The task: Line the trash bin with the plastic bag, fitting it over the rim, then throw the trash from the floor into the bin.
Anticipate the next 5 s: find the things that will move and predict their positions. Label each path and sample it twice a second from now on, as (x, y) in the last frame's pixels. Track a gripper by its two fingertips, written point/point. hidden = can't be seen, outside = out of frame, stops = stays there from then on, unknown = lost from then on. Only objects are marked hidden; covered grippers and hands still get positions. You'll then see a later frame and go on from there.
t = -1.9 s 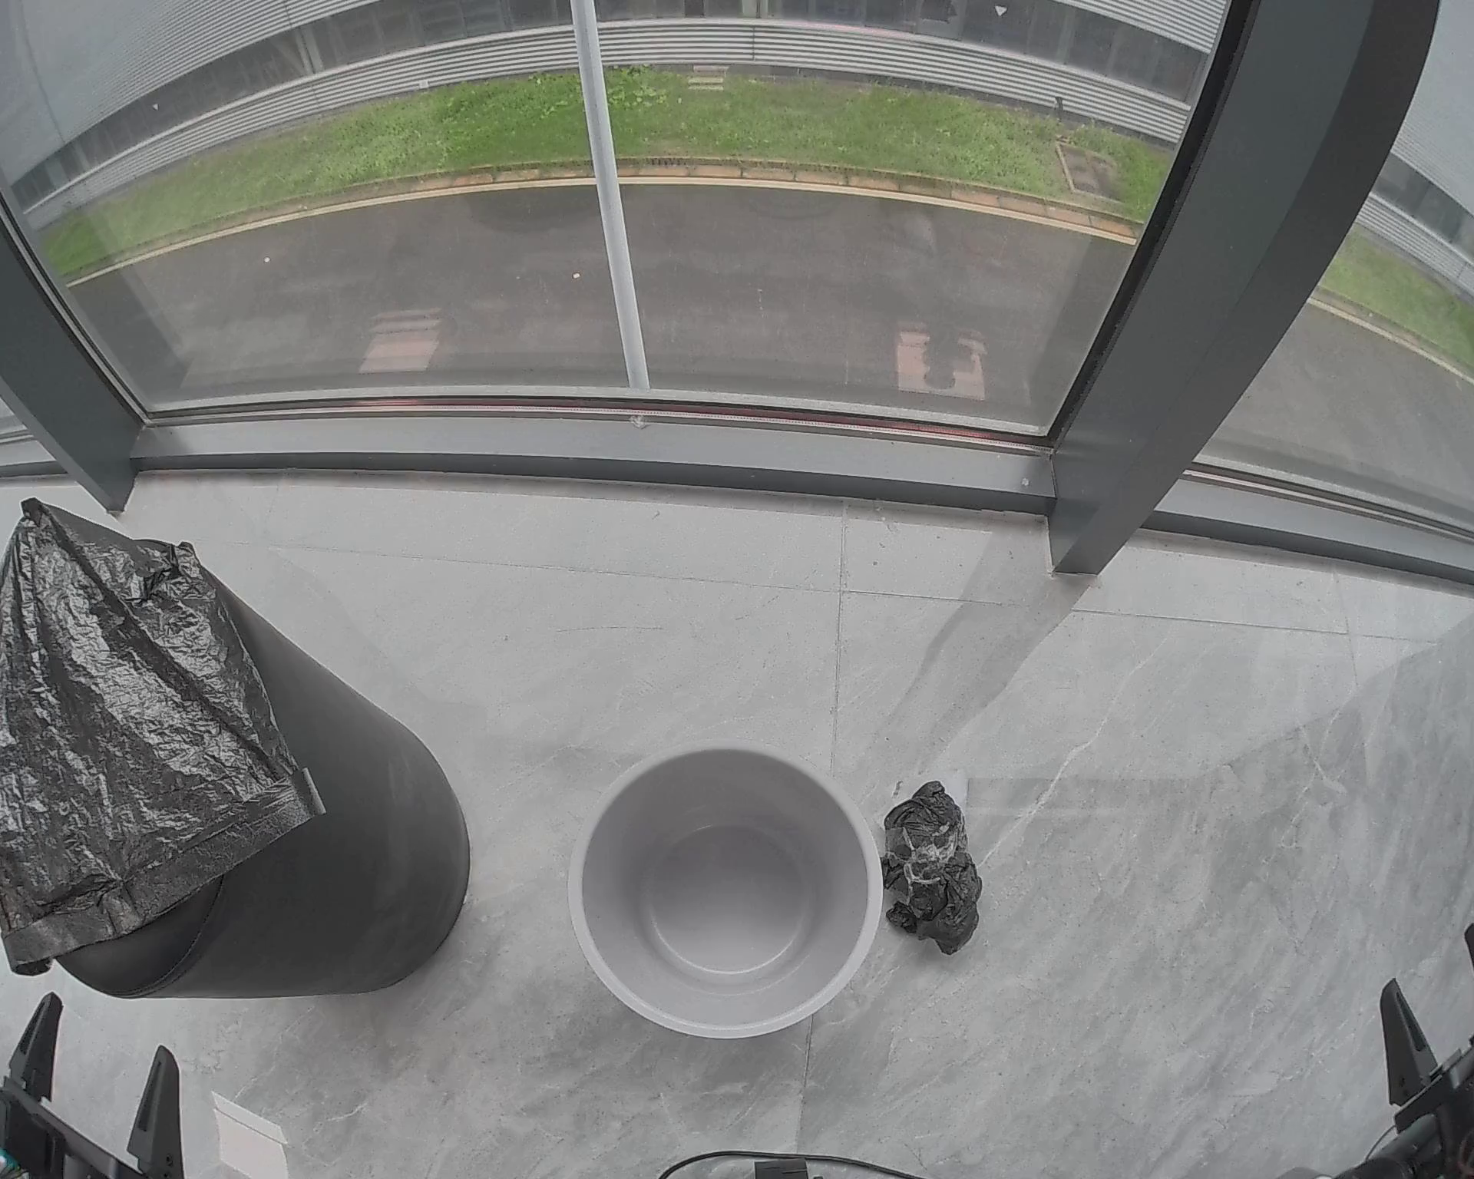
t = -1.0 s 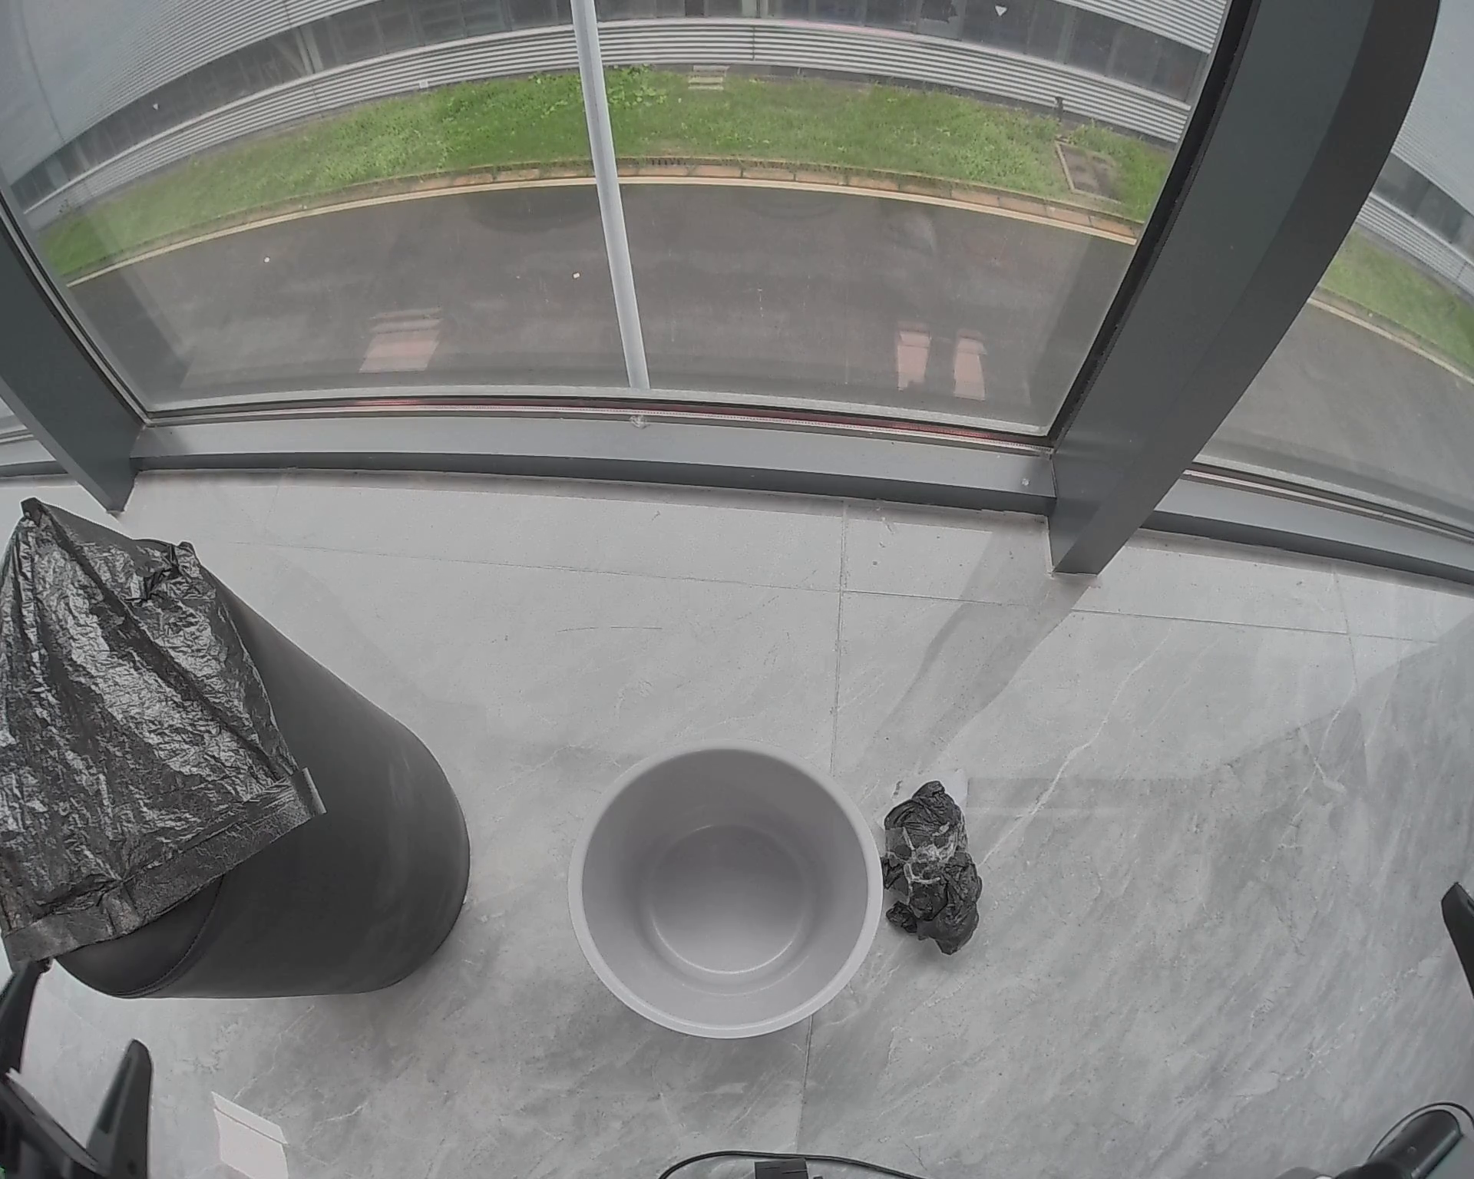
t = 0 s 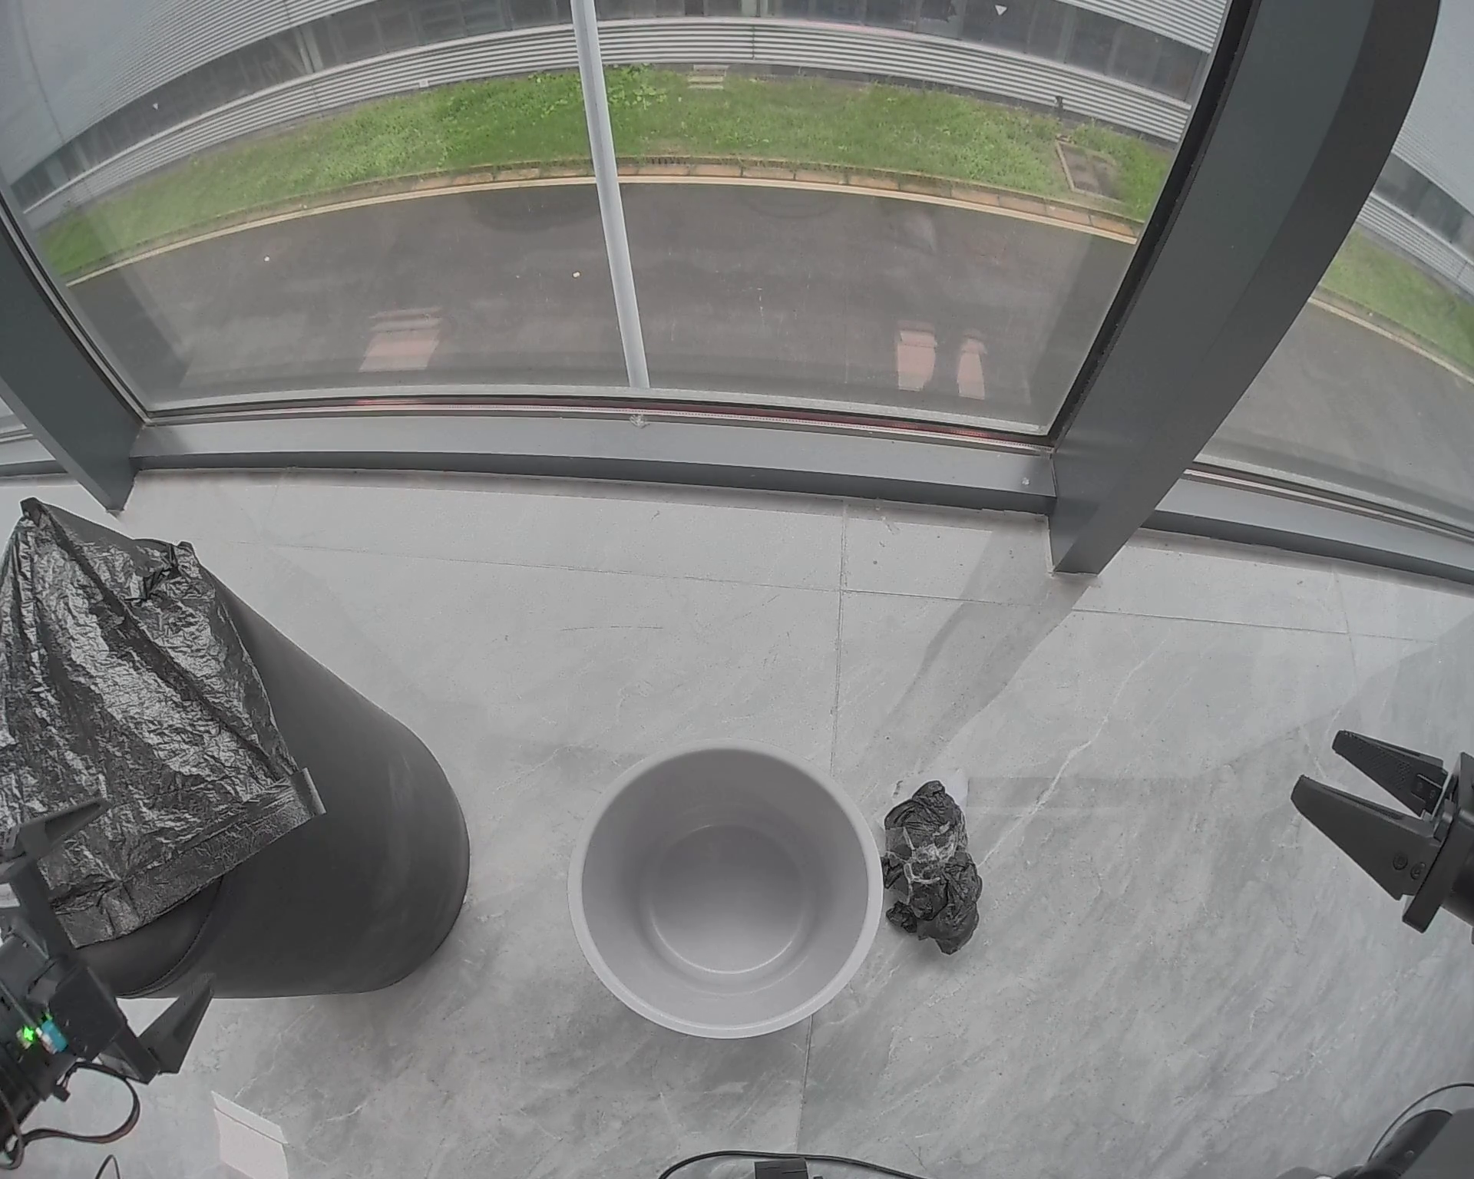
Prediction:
black plastic bag: (129, 737) (129, 737) (129, 737) (129, 737) (129, 737) (129, 735) (129, 730) (132, 723) (133, 713) (133, 702) (182, 687)
robot's left gripper: (128, 793)/(221, 959) (191, 734)/(276, 887) (224, 736)/(319, 878) (210, 708)/(324, 835) (205, 696)/(318, 818) (191, 679)/(302, 796) (184, 655)/(299, 768) (190, 623)/(308, 726) (252, 665)/(257, 670) (247, 534)/(252, 534) (336, 485)/(340, 480)
robot's right gripper: (1306, 794)/(1342, 751) (1274, 791)/(1317, 755) (1253, 797)/(1302, 767) (1252, 797)/(1302, 768) (1257, 787)/(1307, 760) (1261, 781)/(1310, 755) (1260, 782)/(1310, 756) (1259, 783)/(1309, 757) (1255, 788)/(1306, 762) (1249, 804)/(1301, 776) (1255, 806)/(1305, 773)

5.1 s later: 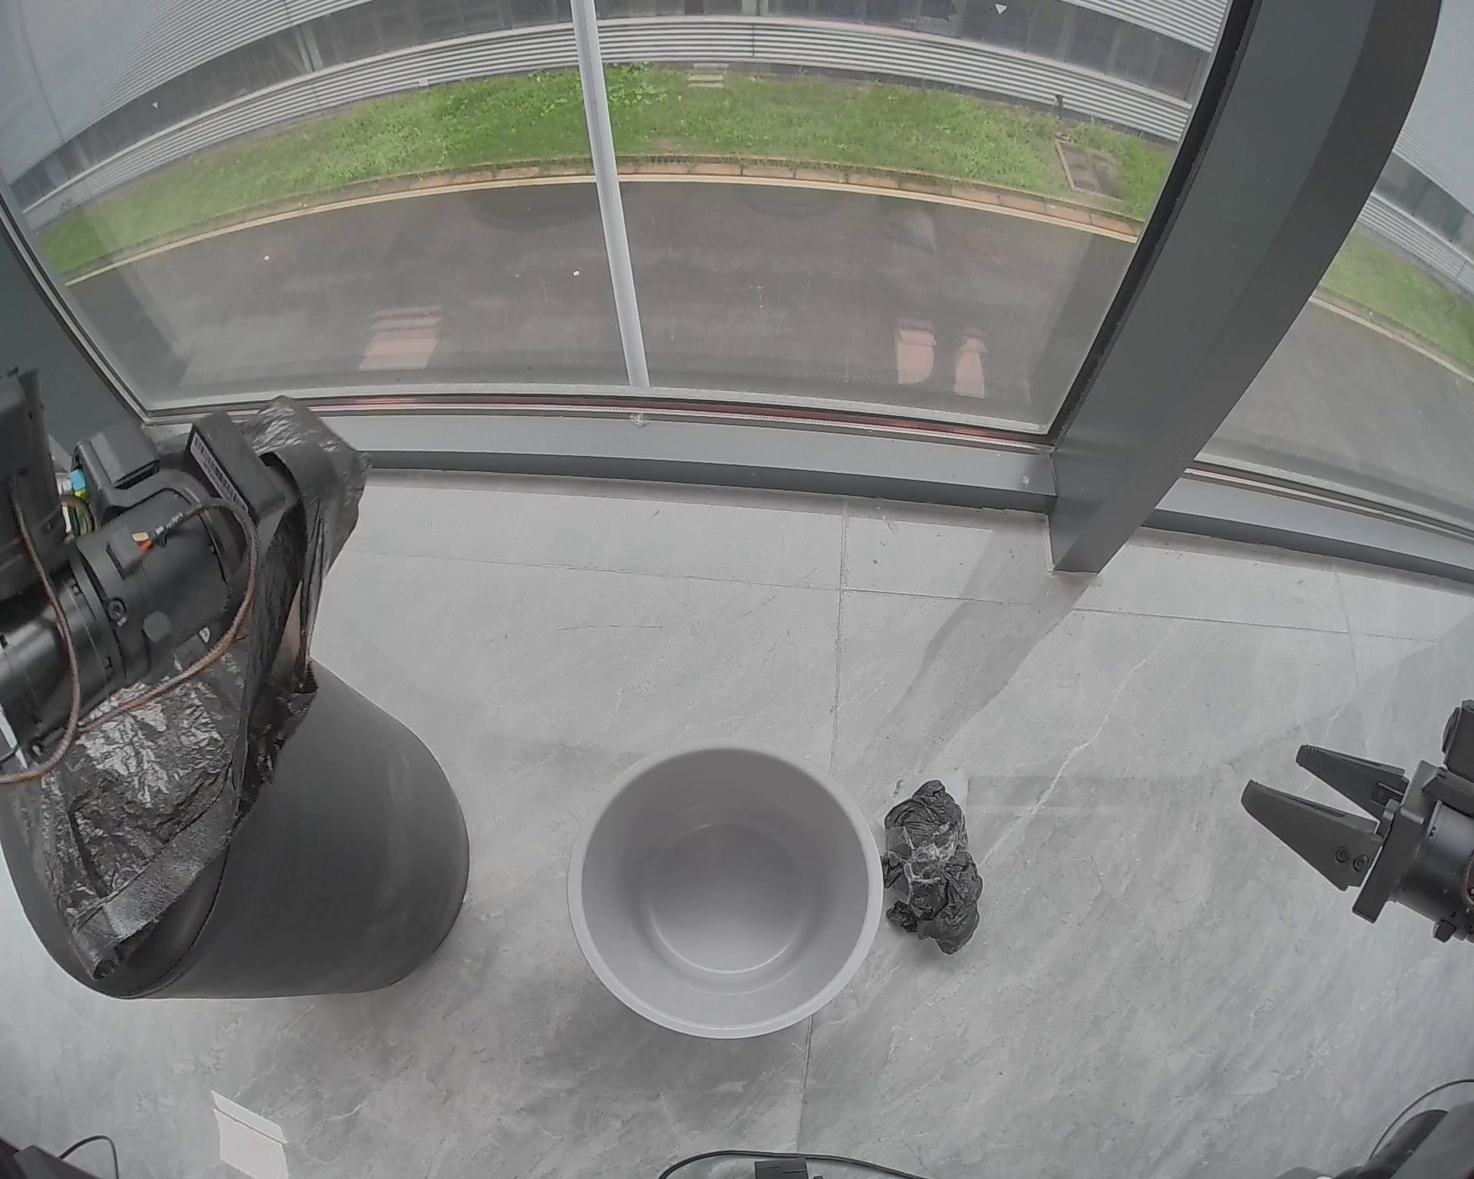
black plastic bag: (198, 684) (274, 560) (373, 481) (462, 483) (493, 456) (470, 458) (431, 444) (380, 461) (438, 566) (536, 736) (618, 829)
robot's left gripper: (375, 468)/(378, 462) (397, 257)/(396, 246) (484, 251)/(484, 238) (540, 263)/(539, 248) (505, 169)/(501, 150) (495, 222)/(491, 204) (439, 223)/(434, 204) (382, 220)/(375, 201) (404, 390)/(399, 377) (461, 587)/(463, 584) (522, 657)/(528, 657)
robot's right gripper: (1255, 797)/(1305, 762) (1032, 674)/(1125, 638) (832, 733)/(959, 680) (728, 887)/(874, 798) (605, 987)/(759, 888) (524, 931)/(695, 860) (478, 878)/(646, 817) (563, 849)/(571, 846) (646, 855)/(653, 851) (726, 908)/(732, 903) (810, 968)/(814, 963)

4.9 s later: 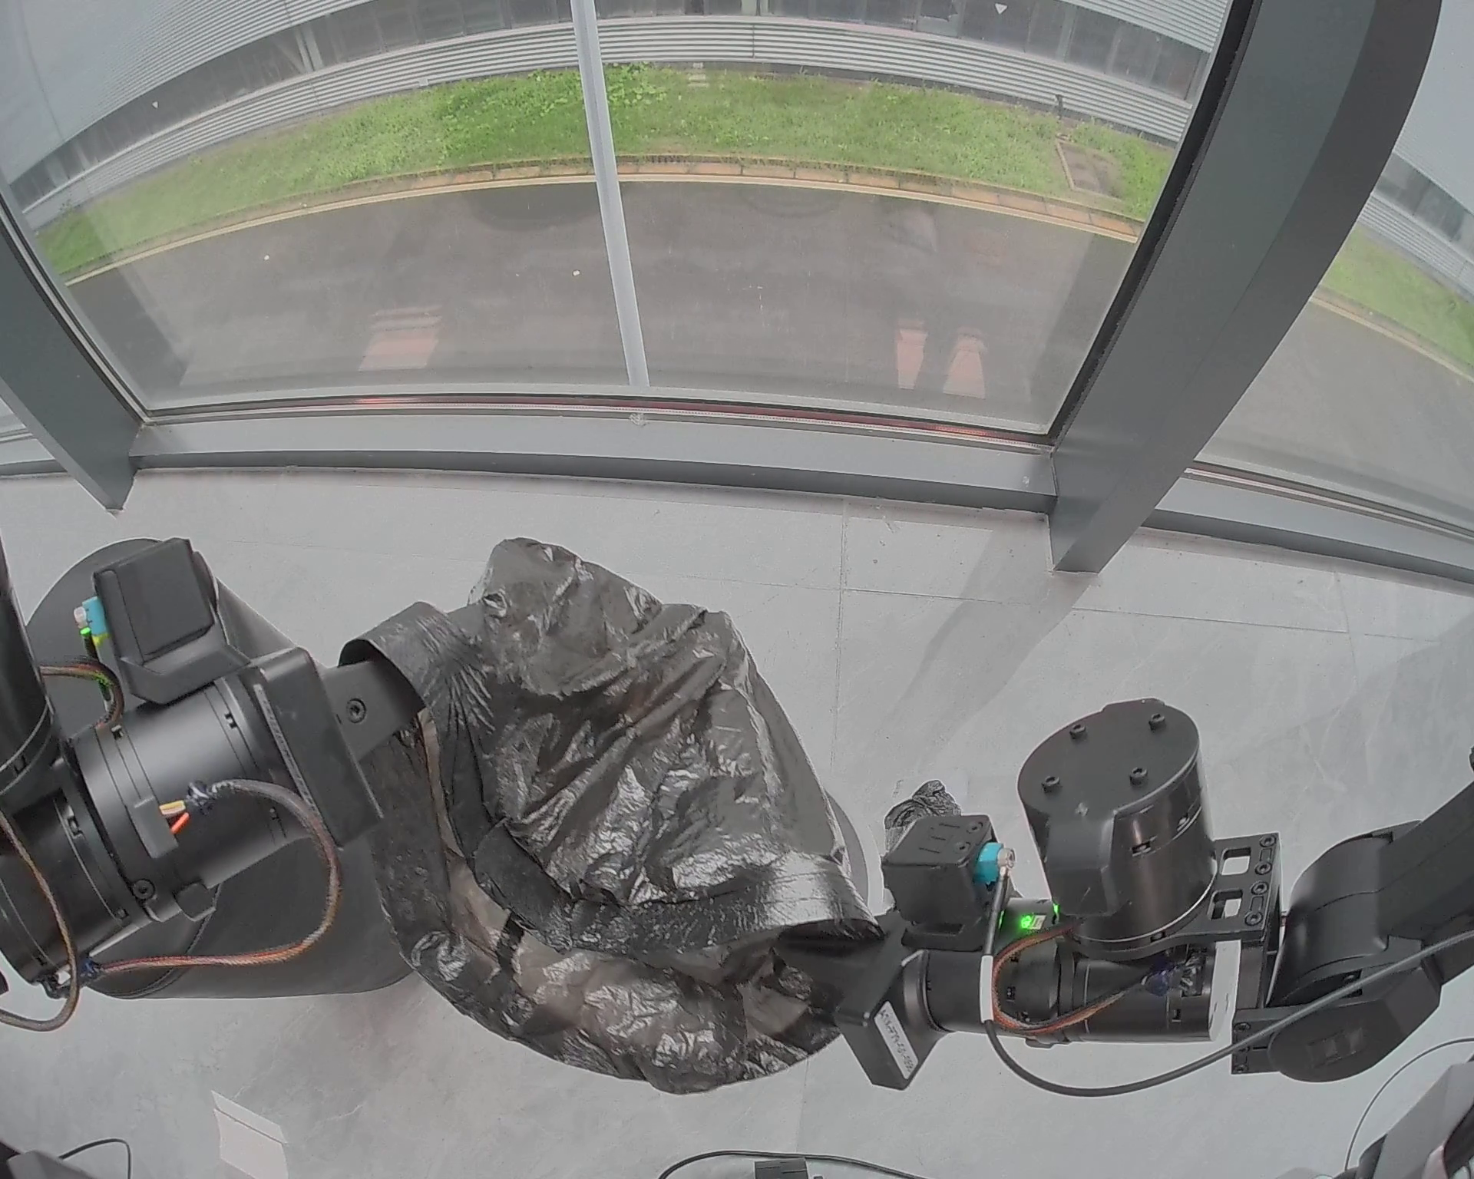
black plastic bag: (603, 824) (675, 847) (716, 877) (692, 909) (694, 960) (715, 997) (708, 997) (685, 979) (663, 956) (664, 945) (679, 941)
robot's left gripper: (510, 644)/(516, 643) (533, 669)/(540, 669) (589, 719)/(595, 717) (598, 799)/(600, 795) (574, 874)/(575, 871) (610, 940)/(612, 938) (641, 919)/(644, 916) (597, 890)/(599, 887) (584, 880)/(586, 877) (602, 855)/(604, 851) (630, 848)/(632, 844)
robot's right gripper: (793, 951)/(797, 946) (869, 954)/(874, 949) (880, 980)/(884, 975) (866, 985)/(870, 981) (871, 1109)/(874, 1105) (897, 1151)/(900, 1147) (834, 1126)/(836, 1123) (762, 1098)/(765, 1095) (749, 1064)/(752, 1062) (780, 1001)/(783, 1000) (773, 987)/(776, 986)

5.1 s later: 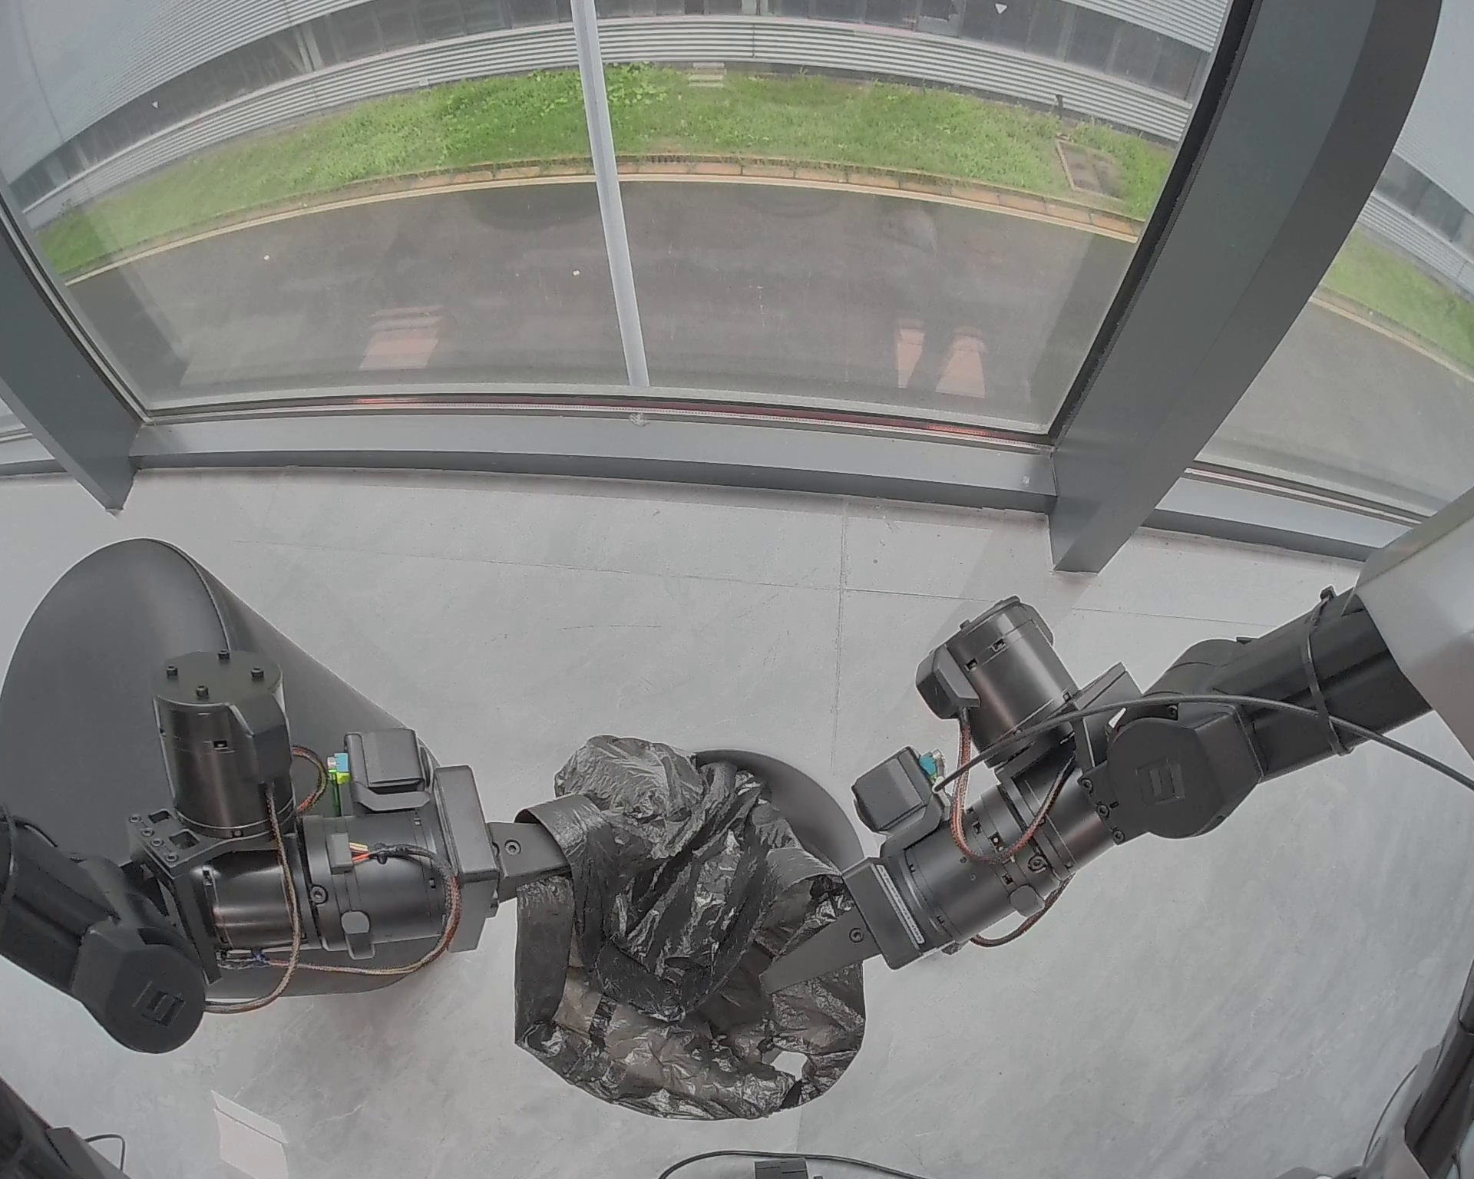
black plastic bag: (682, 940) (709, 942) (721, 928) (724, 929) (727, 930) (729, 930) (723, 929) (717, 927) stops
robot's left gripper: (638, 845)/(641, 841) (660, 872)/(663, 869) (675, 849)/(677, 846) (683, 833)/(685, 830) (692, 840)/(694, 837) (687, 886)/(690, 883) (688, 894)/(691, 891) (693, 868)/(695, 865) (691, 844)/(693, 841) stops
robot's right gripper: (774, 987)/(777, 986) (815, 971)/(818, 970) (820, 950)/(823, 949) (803, 914)/(806, 912) (818, 917)/(821, 915) (840, 961)/(842, 959) (825, 995)/(888, 940) (830, 903)/(911, 836) (688, 988)/(787, 892) (707, 1041)/(800, 946) (738, 1038)/(830, 949)

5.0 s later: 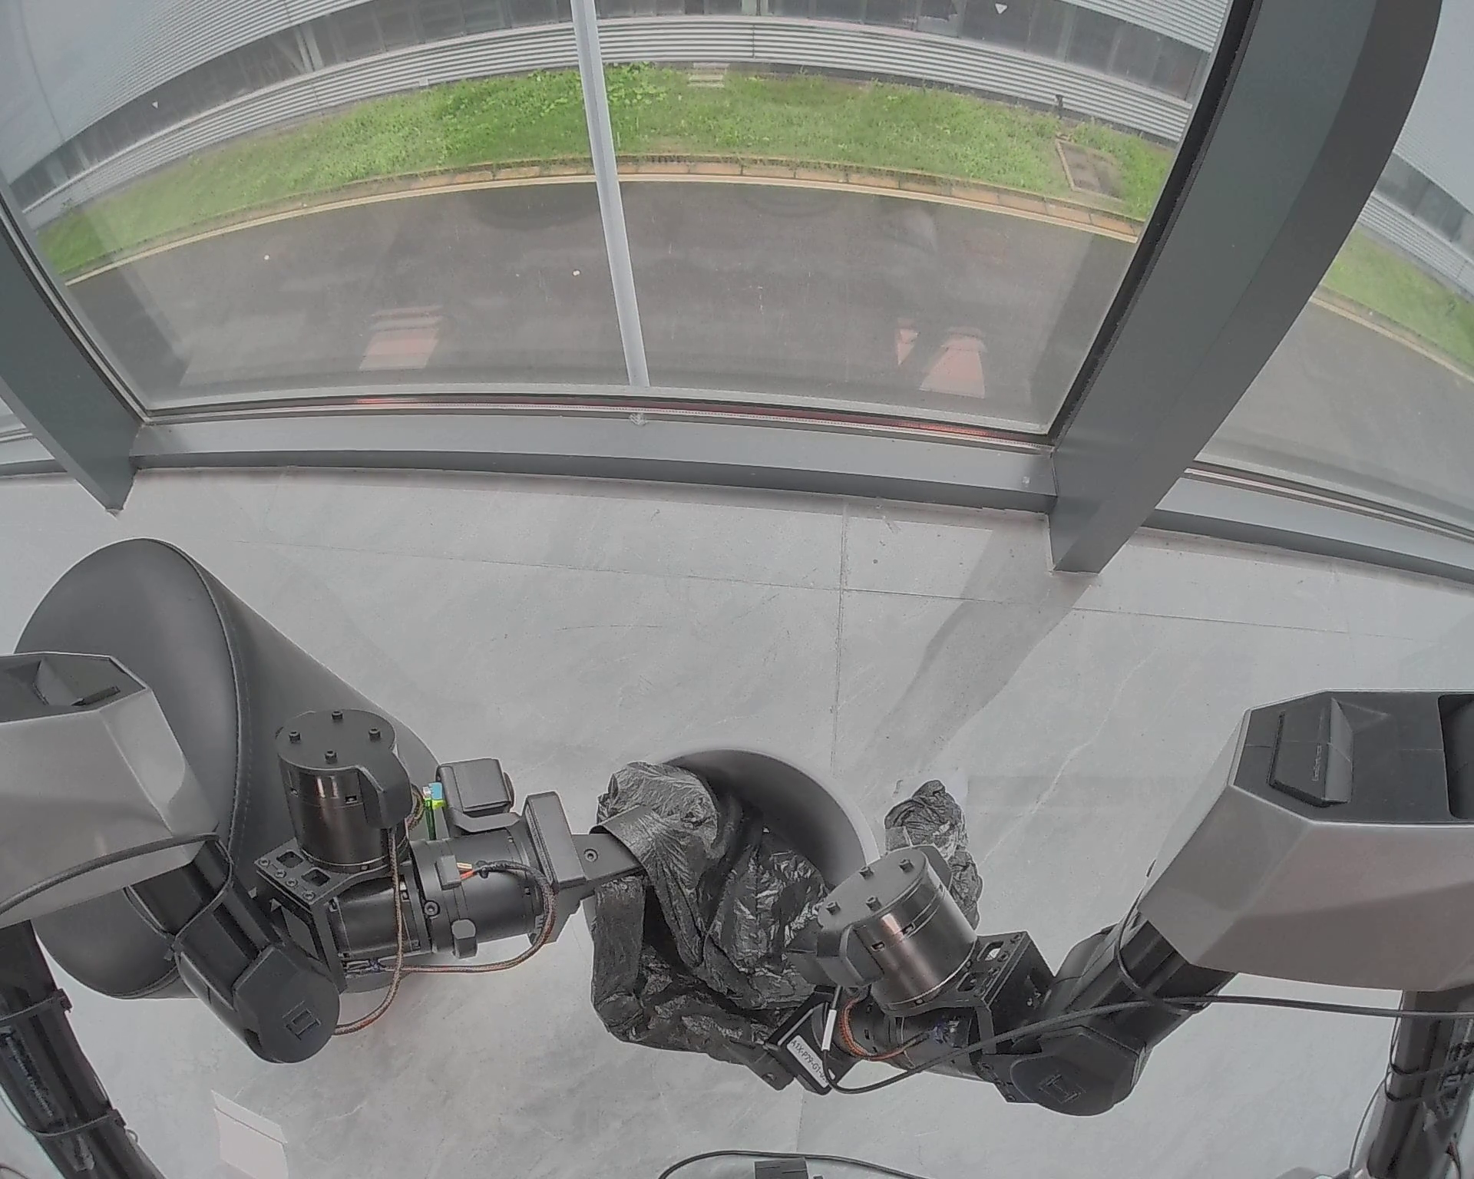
black plastic bag: (712, 926) (709, 923) (709, 921) (720, 915) (727, 903) (720, 887) (719, 878) (719, 870) stops
robot's left gripper: (689, 848)/(691, 845) (690, 850)/(692, 847) (691, 852)/(693, 849) (688, 856)/(691, 854) (651, 844)/(654, 842) (615, 847)/(618, 846) (589, 829)/(592, 828) (594, 815)/(597, 814) (579, 783)/(582, 782) stops
robot's right gripper: (738, 1038)/(830, 949) (758, 1016)/(839, 940) (810, 943)/(814, 939) (839, 853)/(843, 850) (828, 789)/(833, 786) (829, 755)/(834, 752) (814, 719)/(819, 717) stops

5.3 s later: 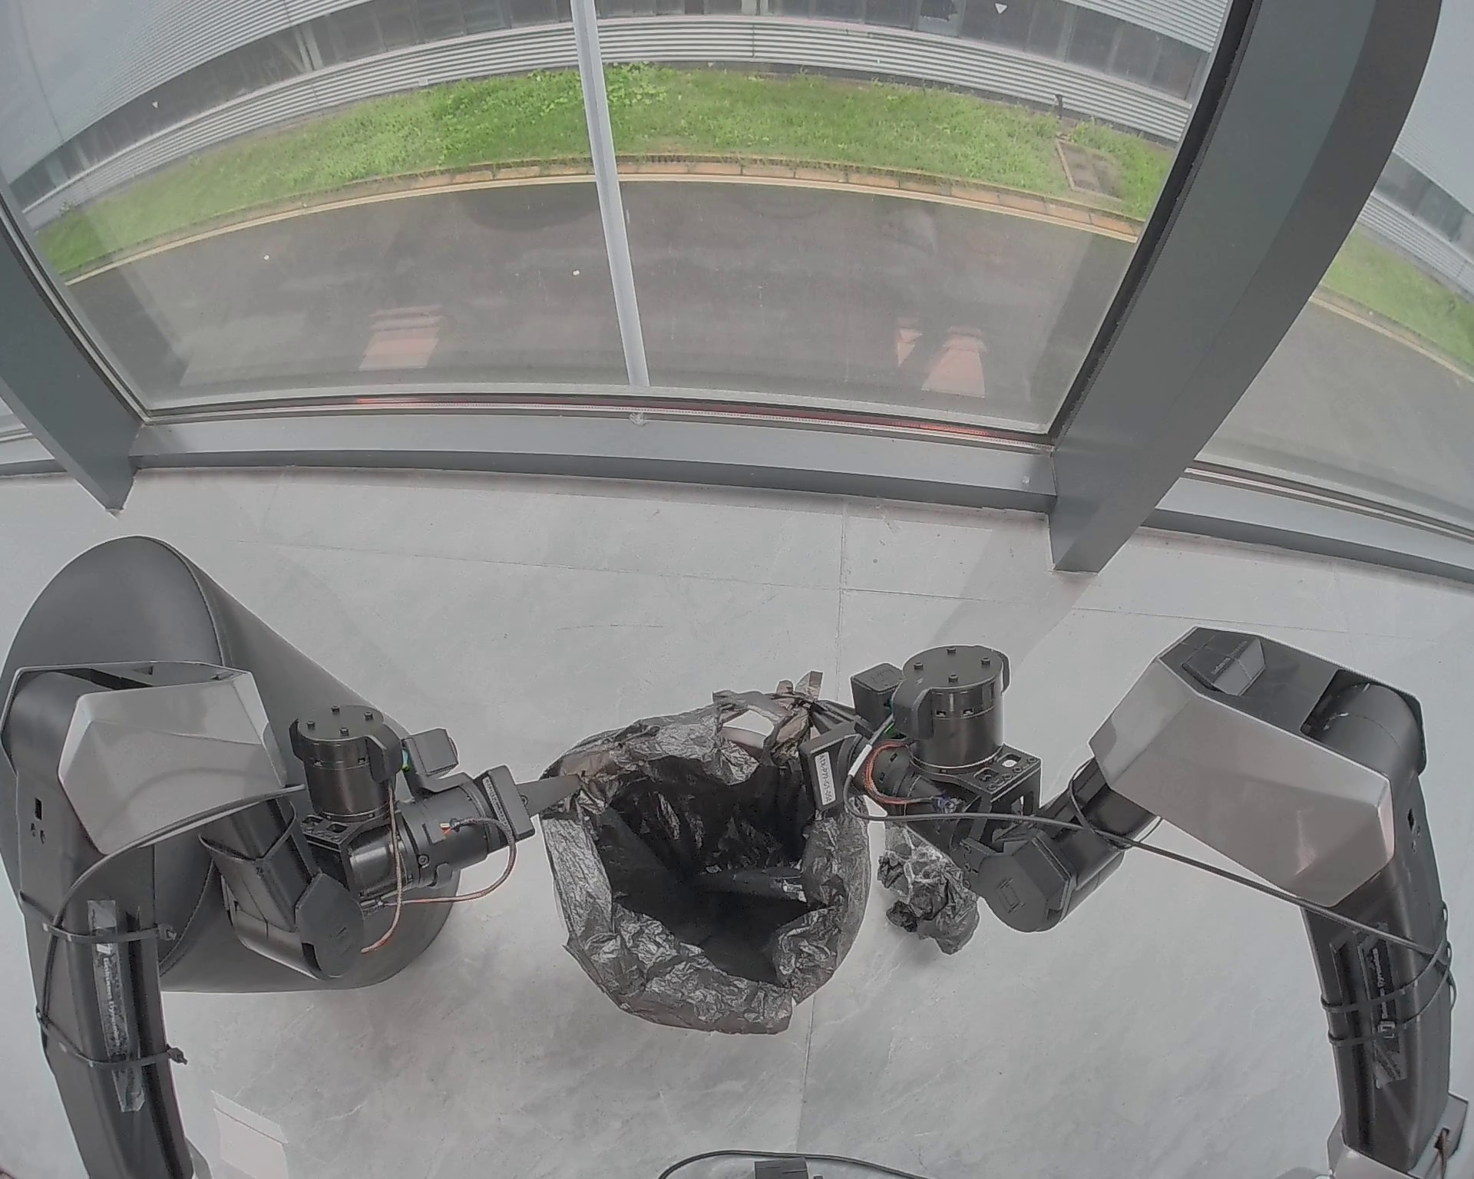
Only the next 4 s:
robot's left gripper: (575, 788)/(585, 783) (540, 781)/(599, 751) (544, 793)/(603, 763) (539, 807)/(596, 775) (534, 797)/(591, 761) (523, 781)/(580, 744) (503, 789)/(559, 749) (493, 824)/(549, 784) (497, 847)/(556, 808)

